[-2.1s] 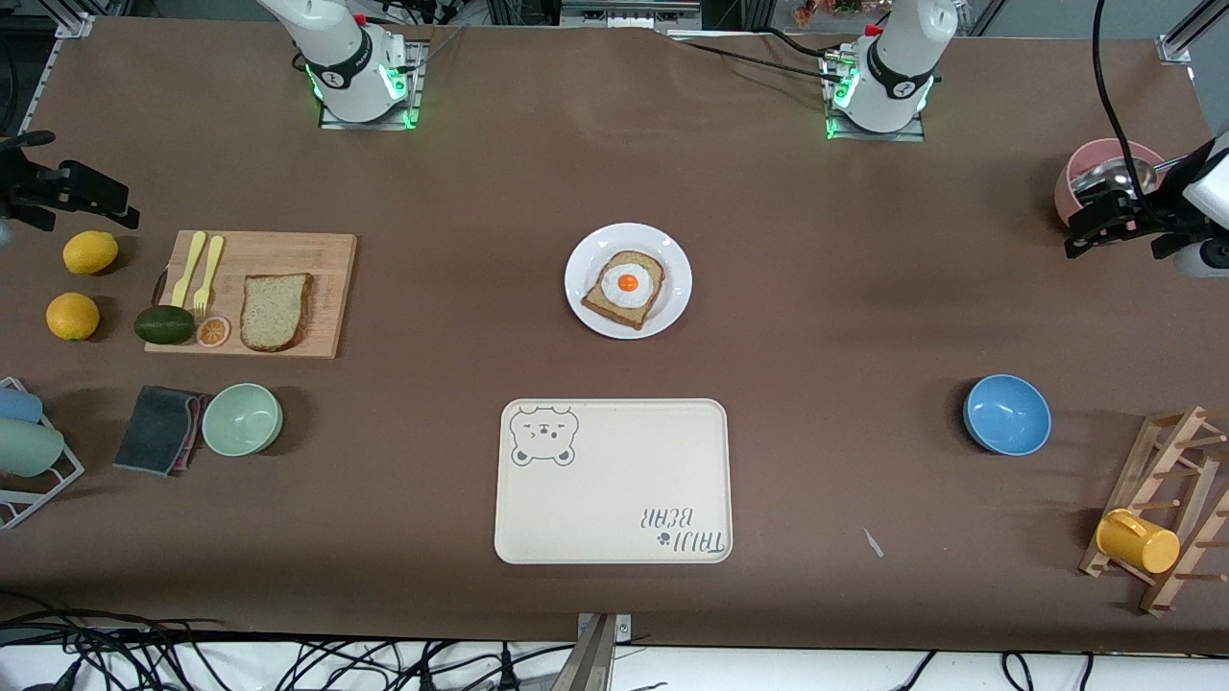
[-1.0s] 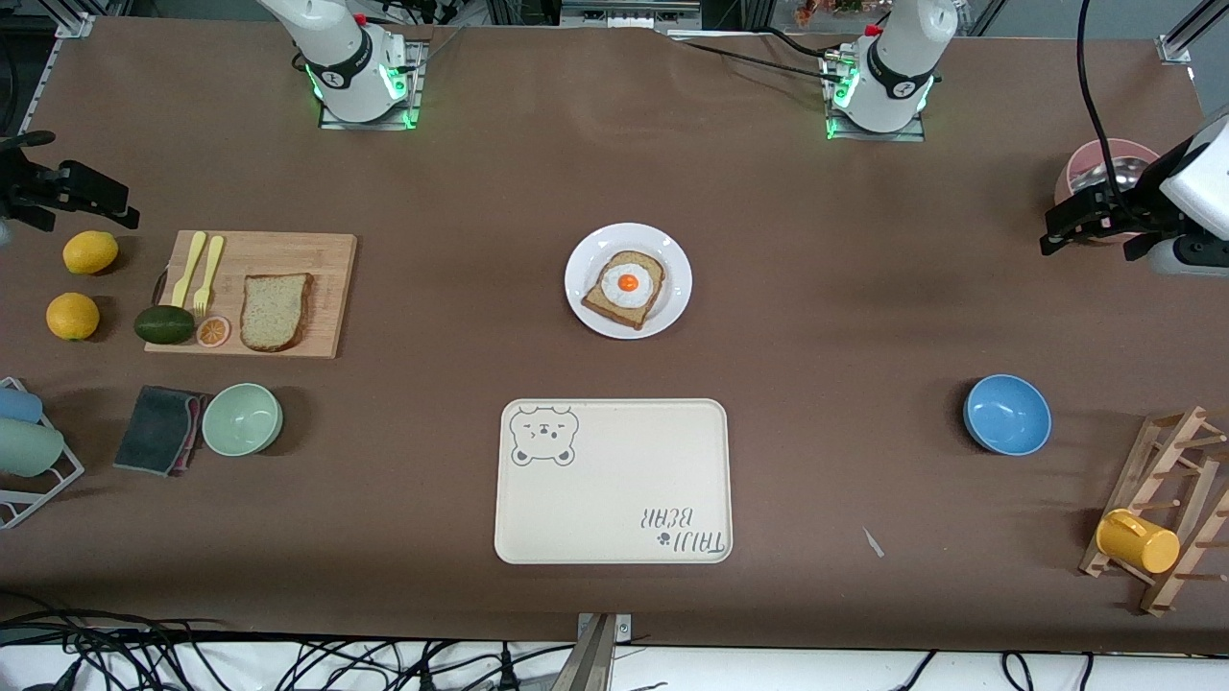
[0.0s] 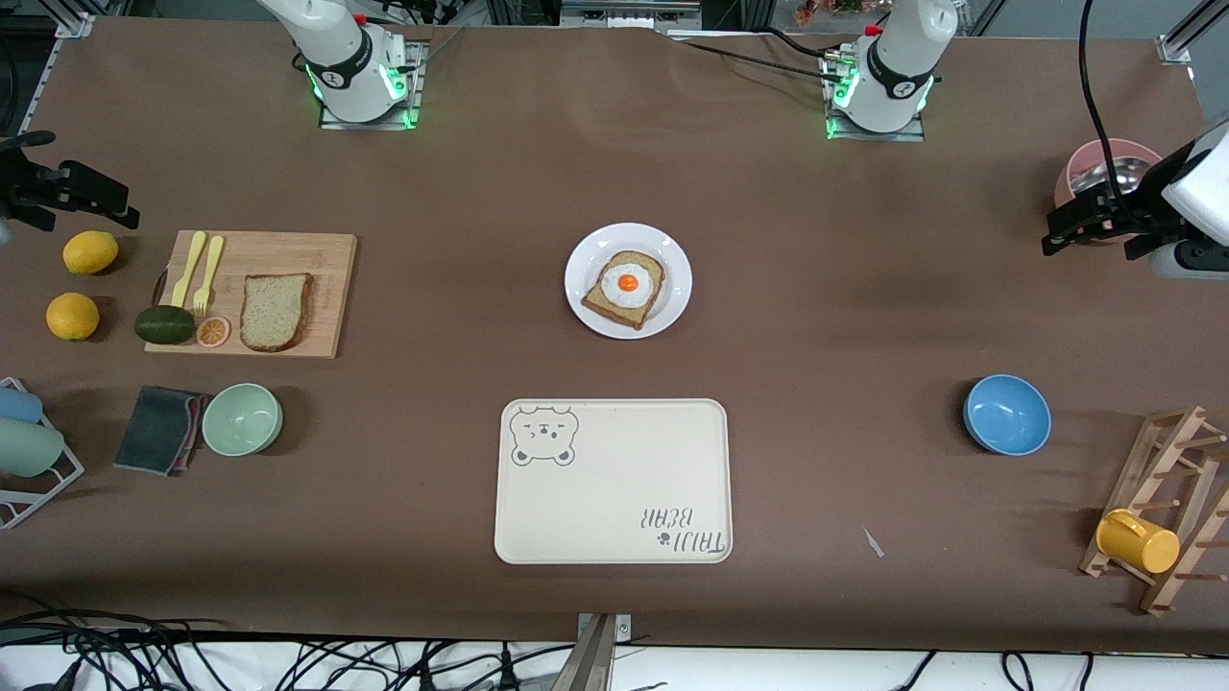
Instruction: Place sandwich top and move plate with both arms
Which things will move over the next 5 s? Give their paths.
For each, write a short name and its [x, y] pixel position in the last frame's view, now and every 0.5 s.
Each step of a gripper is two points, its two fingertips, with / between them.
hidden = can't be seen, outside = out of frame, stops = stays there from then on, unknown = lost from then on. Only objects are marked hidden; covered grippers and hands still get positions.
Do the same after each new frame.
robot's left gripper: [1047, 247]/[1123, 251] [1054, 247]/[1131, 251] [1071, 248]/[1147, 249] [1072, 249]/[1148, 250] [1073, 250]/[1149, 251] [1082, 251]/[1158, 251] [1089, 252]/[1167, 251] [1097, 252]/[1175, 252] [1085, 256]/[1162, 256] [1066, 253]/[1144, 257] [1053, 251]/[1133, 258]
robot's right gripper: [56, 223]/[133, 221] [63, 223]/[140, 220] [113, 244]/[184, 239] [172, 273]/[240, 280] [236, 320]/[287, 335] [274, 328]/[302, 340] [283, 327]/[308, 339] [280, 328]/[305, 338] [288, 332]/[293, 334] [291, 327]/[294, 328] [392, 299]/[395, 300]

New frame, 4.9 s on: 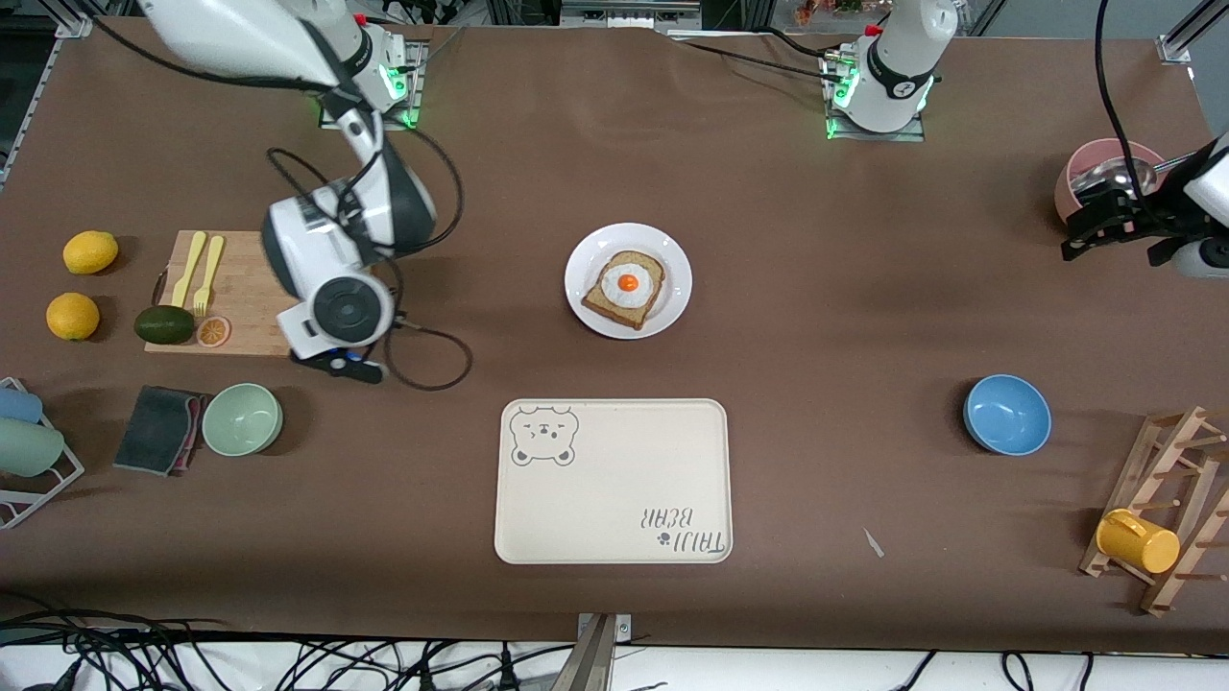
robot's left gripper: [1065, 252]/[1145, 258] [1046, 251]/[1126, 259] [1067, 251]/[1144, 258] [1066, 251]/[1142, 258] [1063, 252]/[1140, 260] [1062, 253]/[1138, 260] [1055, 256]/[1131, 264] [1018, 265]/[1091, 276] [958, 298]/[1016, 315] [890, 328]/[942, 345] [821, 336]/[864, 351]
robot's right gripper: [360, 306]/[363, 307] [489, 272]/[492, 273] [592, 291]/[594, 293] [630, 282]/[633, 284] [624, 287]/[634, 293] [601, 293]/[643, 320] [527, 312]/[579, 337] [386, 337]/[450, 349] [244, 335]/[312, 334] [155, 257]/[224, 256] [59, 220]/[138, 226]

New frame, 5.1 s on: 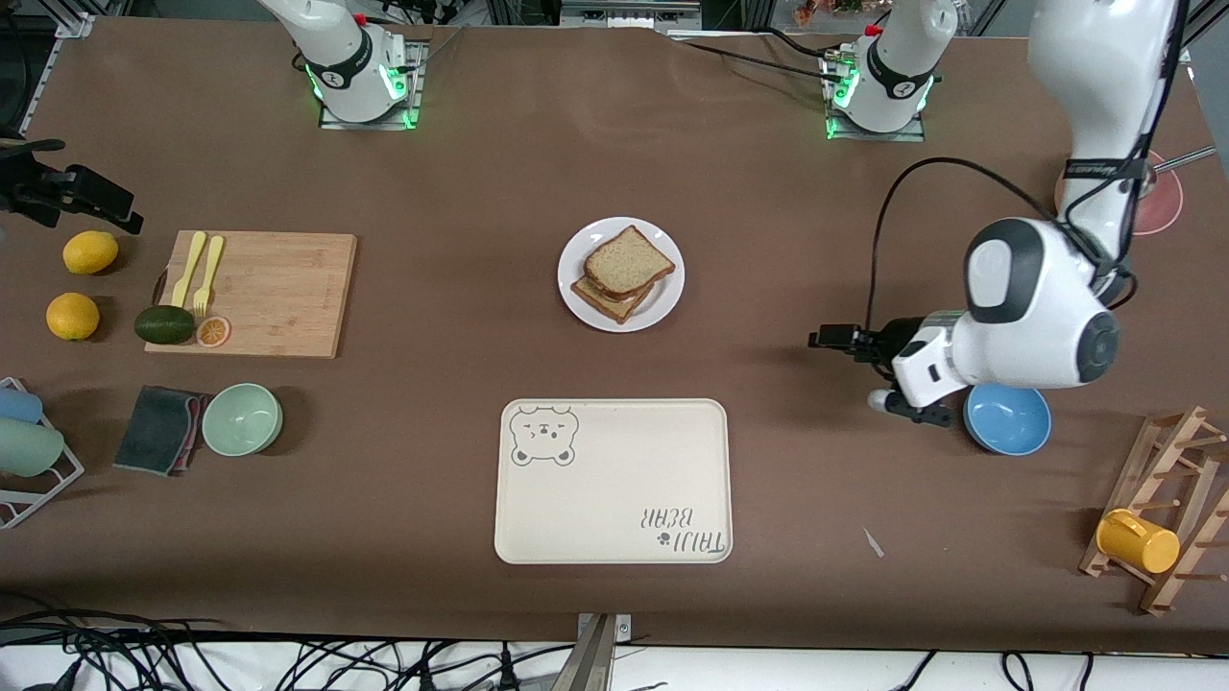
robot's left gripper: [809, 339]/[852, 353] [759, 337]/[797, 350] [710, 330]/[741, 344] [689, 323]/[714, 342] [673, 308]/[695, 330] [667, 309]/[686, 328] [665, 310]/[682, 327] [663, 310]/[674, 321] [662, 308]/[673, 320] [657, 305]/[665, 314] [658, 305]/[661, 309]

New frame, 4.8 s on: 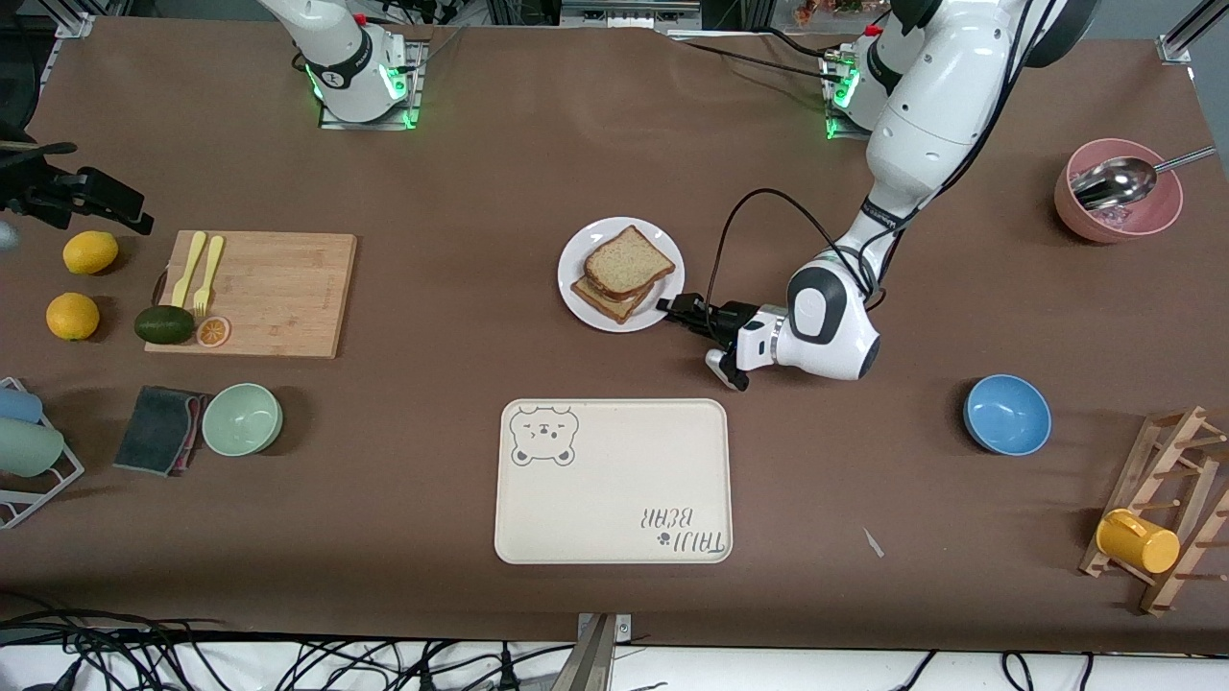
plain bread slice: [628, 261] [628, 261] [627, 264] [622, 270] [621, 273] [624, 277] [622, 301] [620, 360] [617, 419] [614, 459] [612, 481]
white round plate: [620, 274] [620, 274] [619, 276] [617, 278] [617, 278] [620, 283] [618, 309] [617, 366] [615, 423] [613, 463] [612, 484]
toast with fried egg: [614, 284] [614, 284] [613, 287] [610, 291] [609, 292] [612, 297] [611, 324] [612, 380] [614, 437] [614, 476] [616, 495]
robot's left gripper: [656, 303]/[663, 311] [658, 306]/[661, 309] [659, 307]/[661, 310] [660, 309]/[661, 310] [660, 307]/[661, 309] [667, 311]/[668, 312] [669, 338]/[670, 339] [671, 381]/[672, 382] [677, 441]/[678, 441] [667, 469]/[669, 469] [673, 486]/[674, 485]

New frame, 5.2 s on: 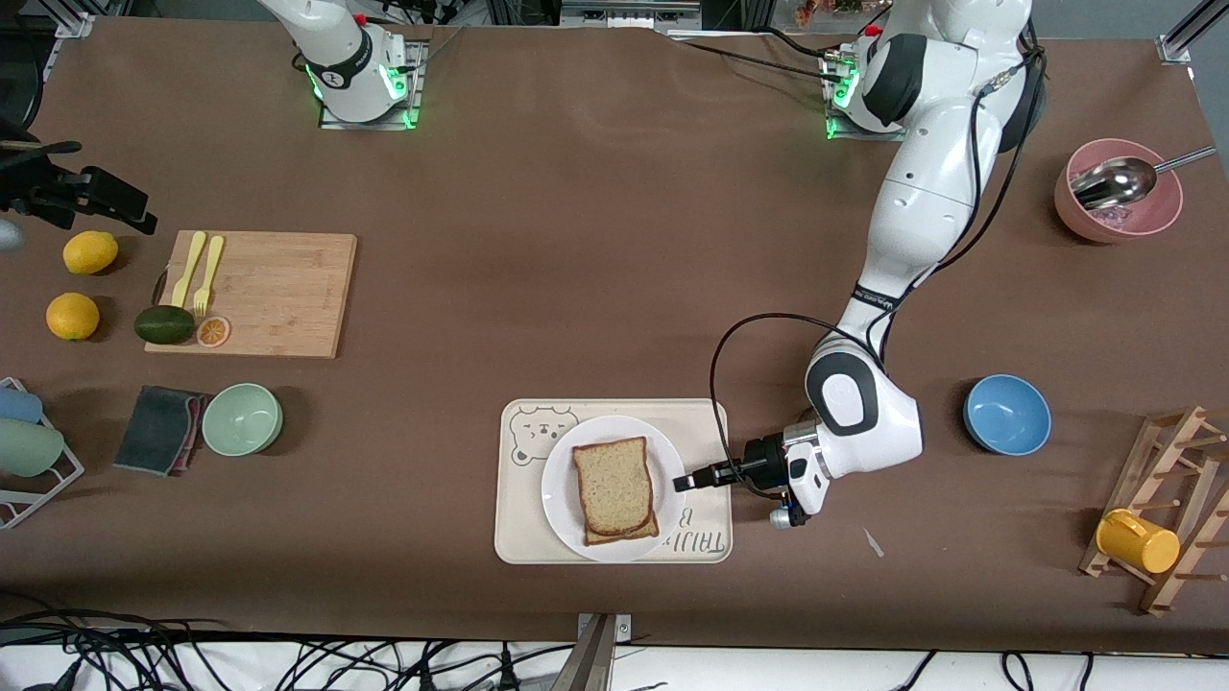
robot's left gripper: [673, 485]/[674, 485] [666, 482]/[669, 482] [668, 486]/[676, 484] [691, 492]/[707, 489] [724, 461]/[761, 468] [782, 400]/[839, 409] [838, 384]/[903, 393] [922, 307]/[996, 313] [997, 253]/[1074, 256] [1032, 222]/[1112, 234] [1075, 226]/[1156, 233]

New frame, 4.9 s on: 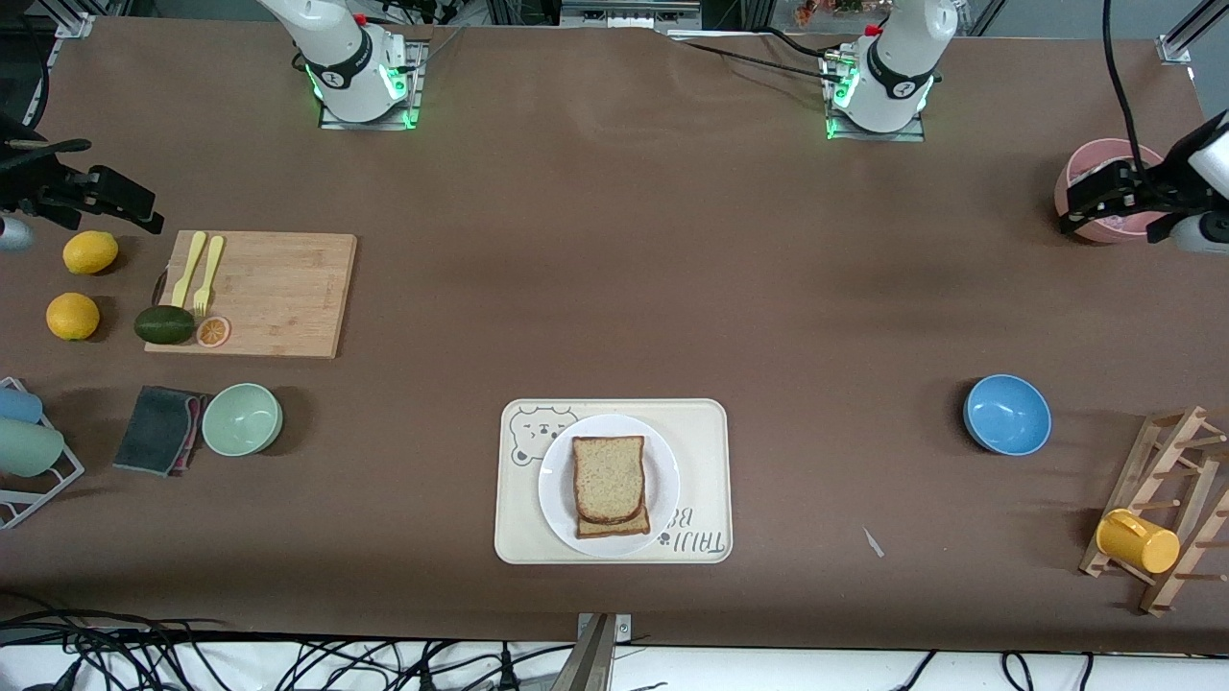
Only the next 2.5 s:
robot's left gripper: [1065, 225]/[1145, 234] [1095, 225]/[1177, 232] [1079, 229]/[1159, 237] [1073, 228]/[1153, 237] [1073, 228]/[1152, 237] [1061, 227]/[1141, 238]

